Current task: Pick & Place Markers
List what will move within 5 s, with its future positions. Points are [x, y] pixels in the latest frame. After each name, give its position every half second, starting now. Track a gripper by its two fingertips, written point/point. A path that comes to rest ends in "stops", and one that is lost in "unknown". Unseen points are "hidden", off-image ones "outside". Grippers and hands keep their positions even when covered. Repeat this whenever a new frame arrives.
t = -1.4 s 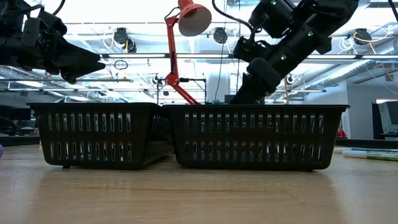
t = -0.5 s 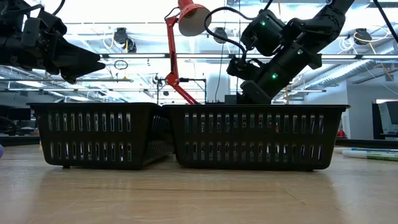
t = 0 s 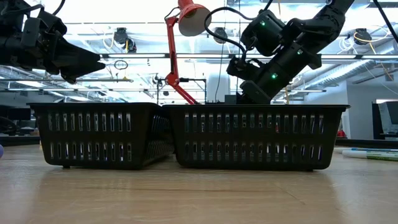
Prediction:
robot's right gripper: [228, 121]/[228, 120] [228, 121]/[228, 120] [228, 121]/[228, 120] [228, 121]/[228, 120] [227, 122]/[229, 120] [246, 98]/[247, 96] [282, 87]/[285, 81] [297, 109]/[302, 104] [306, 125]/[310, 123] [306, 134]/[310, 132] [299, 134]/[302, 133]

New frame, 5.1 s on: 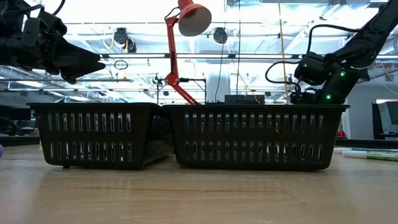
robot's right gripper: [299, 134]/[301, 133] [299, 144]/[301, 142] [301, 144]/[302, 143] [302, 144]/[302, 144] [302, 144]/[302, 144] [302, 144]/[302, 144] [300, 143]/[300, 142] [287, 133]/[287, 132] [275, 118]/[275, 118] [263, 103]/[263, 103] [255, 90]/[255, 90]

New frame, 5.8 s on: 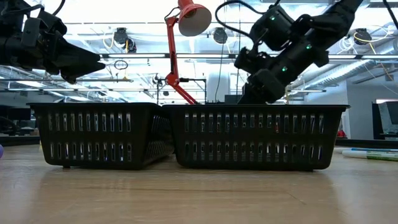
robot's right gripper: [231, 115]/[231, 115] [231, 115]/[231, 115] [231, 115]/[231, 115] [237, 109]/[237, 108] [271, 93]/[274, 90] [286, 113]/[293, 111] [283, 129]/[287, 128] [291, 141]/[294, 140] [297, 142]/[302, 140] [303, 146]/[306, 143] [303, 145]/[304, 144]

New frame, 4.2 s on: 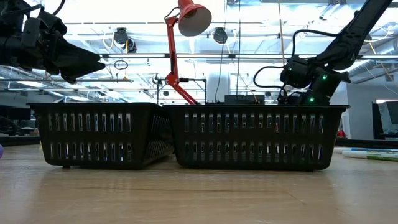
green-capped marker: hidden hidden hidden hidden hidden hidden hidden hidden [256, 100] [250, 86] hidden
robot's right gripper: [300, 145]/[304, 142] [303, 145]/[306, 144] [304, 144]/[304, 144] [303, 144]/[304, 144] [303, 144]/[303, 144] [289, 139]/[289, 138] [281, 137]/[282, 136] [270, 129]/[271, 128] [257, 101]/[257, 102] [243, 75]/[243, 76] [232, 85]/[232, 85]

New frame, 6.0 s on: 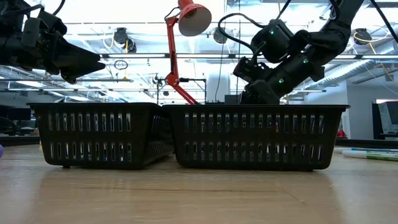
robot's right gripper: [227, 120]/[227, 120] [227, 120]/[227, 120] [227, 120]/[227, 119] [227, 117]/[227, 116] [252, 72]/[254, 71] [291, 90]/[295, 88] [302, 119]/[310, 117] [299, 126]/[305, 125] [296, 124]/[301, 124] [297, 130]/[297, 130] [293, 132]/[293, 132]

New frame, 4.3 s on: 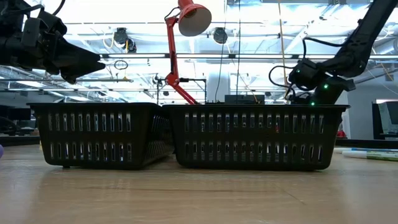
robot's right gripper: [297, 128]/[299, 128] [290, 134]/[290, 134] [308, 121]/[308, 121] [313, 130]/[313, 130] [298, 132]/[298, 132] [290, 128]/[290, 128] [286, 130]/[290, 128] [295, 139]/[299, 136] [296, 143]/[298, 141] stops

